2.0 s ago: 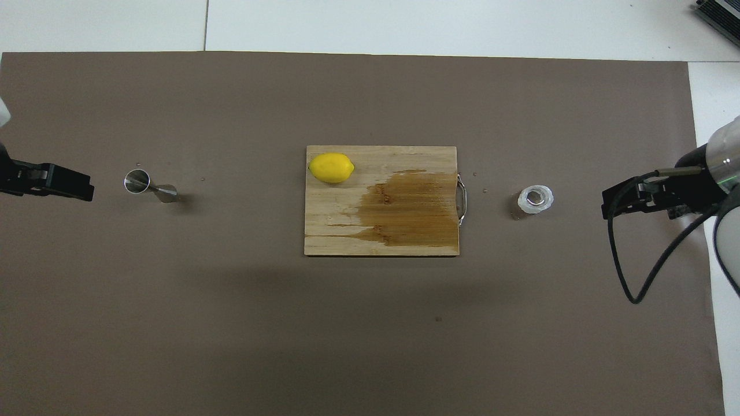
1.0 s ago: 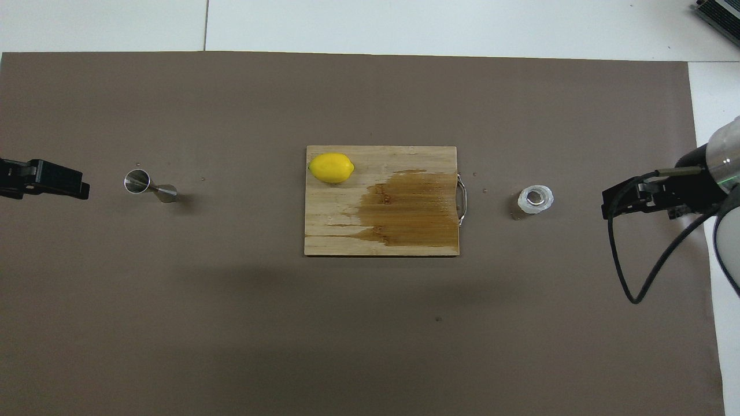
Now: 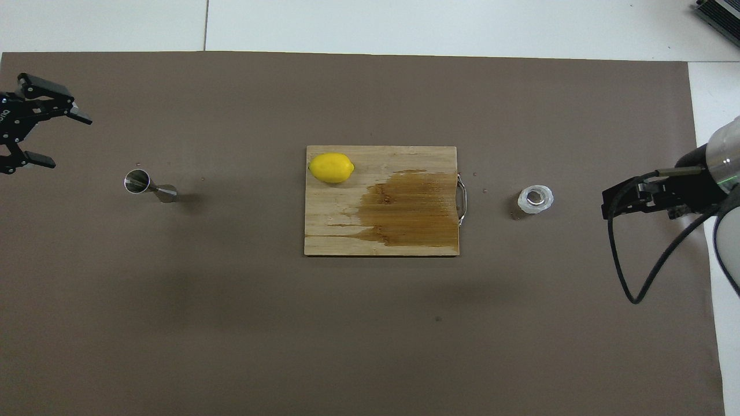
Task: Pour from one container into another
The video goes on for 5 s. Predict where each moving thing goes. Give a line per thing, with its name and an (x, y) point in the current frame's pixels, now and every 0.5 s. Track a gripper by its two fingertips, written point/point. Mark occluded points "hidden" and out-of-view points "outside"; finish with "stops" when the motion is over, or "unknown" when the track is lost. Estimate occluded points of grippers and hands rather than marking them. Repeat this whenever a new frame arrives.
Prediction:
steel jigger: (150, 186) (150, 186) (150, 186) (150, 186) (150, 186) (150, 186) (150, 186) (150, 186) (143, 168) (190, 142) (279, 128)
robot's left gripper: (84, 119)/(49, 160) (85, 112)/(71, 159) (93, 127)/(91, 171) (108, 167)/(109, 207) (130, 175)/(138, 213) (141, 171)/(151, 209) (148, 169)/(161, 206) (153, 169)/(163, 195) (148, 163)/(150, 167) (204, 128)/(207, 132) (292, 116)/(296, 118)

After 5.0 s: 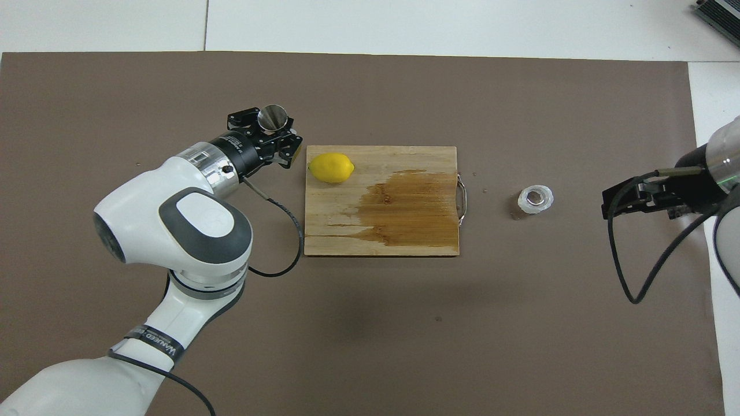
steel jigger: (277, 127) (327, 142) (376, 156) (392, 174) (390, 174) (383, 165) (396, 178) (400, 193) (407, 208) stops
robot's left gripper: (290, 116)/(294, 118) (358, 129)/(362, 132) (387, 148)/(390, 152) (400, 166)/(403, 170) (398, 167)/(400, 171) (397, 159)/(398, 164) (412, 169)/(414, 174) (414, 186)/(416, 190) (420, 201)/(422, 206) (414, 194)/(422, 211) (400, 179)/(418, 218)

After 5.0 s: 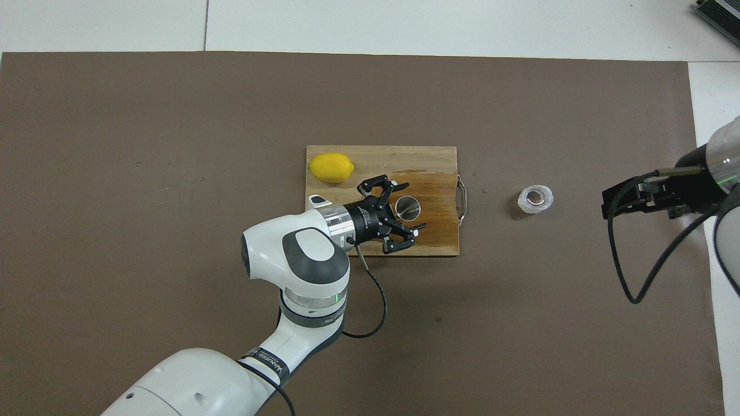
robot's left gripper: (401, 179)/(419, 218) (392, 172)/(411, 214) (384, 170)/(402, 213) (372, 152)/(379, 199) (338, 144)/(313, 184) (283, 150)/(240, 171) (175, 163)/(120, 168) (134, 179)/(72, 175) (132, 187)/(69, 183) stops
robot's right gripper: (670, 212)/(608, 212) (670, 212)/(608, 212) (671, 213)/(609, 213) (673, 210)/(613, 219) (680, 203)/(640, 239) (656, 191)/(644, 237) (606, 174)/(606, 218) (565, 172)/(566, 214) (544, 177)/(546, 217) (534, 182)/(536, 219) (520, 185)/(521, 205)

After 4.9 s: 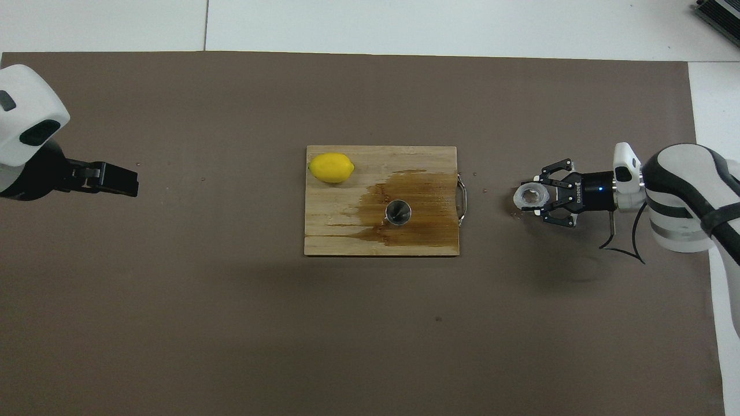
small clear glass: (531, 198) (523, 186) (484, 181) (443, 187) (429, 195) (425, 199) (421, 204) (418, 207) (416, 206) (412, 203) (429, 190)
robot's right gripper: (521, 185)/(522, 206) (513, 174)/(513, 196) (477, 171)/(476, 195) (435, 176)/(432, 201) (432, 183)/(430, 208) (427, 190)/(428, 216) (425, 193)/(426, 218) (425, 192)/(425, 217) (423, 190)/(423, 216) (420, 187)/(419, 212) (421, 176)/(419, 203)

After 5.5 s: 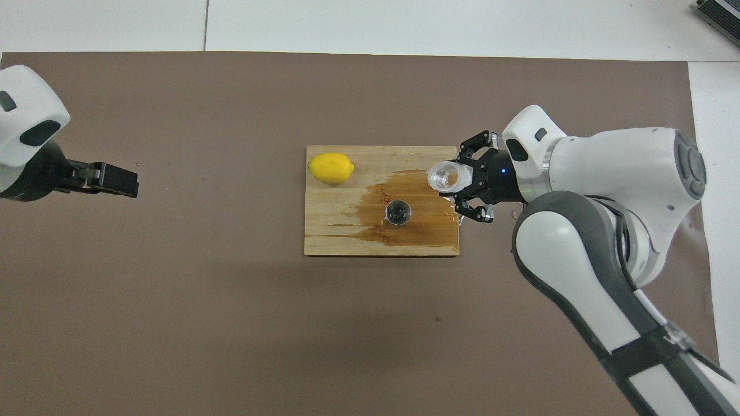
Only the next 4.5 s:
small clear glass: (449, 177) (502, 168) (545, 179) (536, 198) stops
robot's right gripper: (463, 160)/(459, 186) (502, 154)/(497, 179) (541, 167)/(538, 191) (526, 185)/(523, 207) (532, 184)/(530, 217) (543, 178)/(541, 220) (546, 187)/(537, 226) (552, 198)/(525, 227) (577, 210)/(534, 221) (660, 215)/(601, 213)

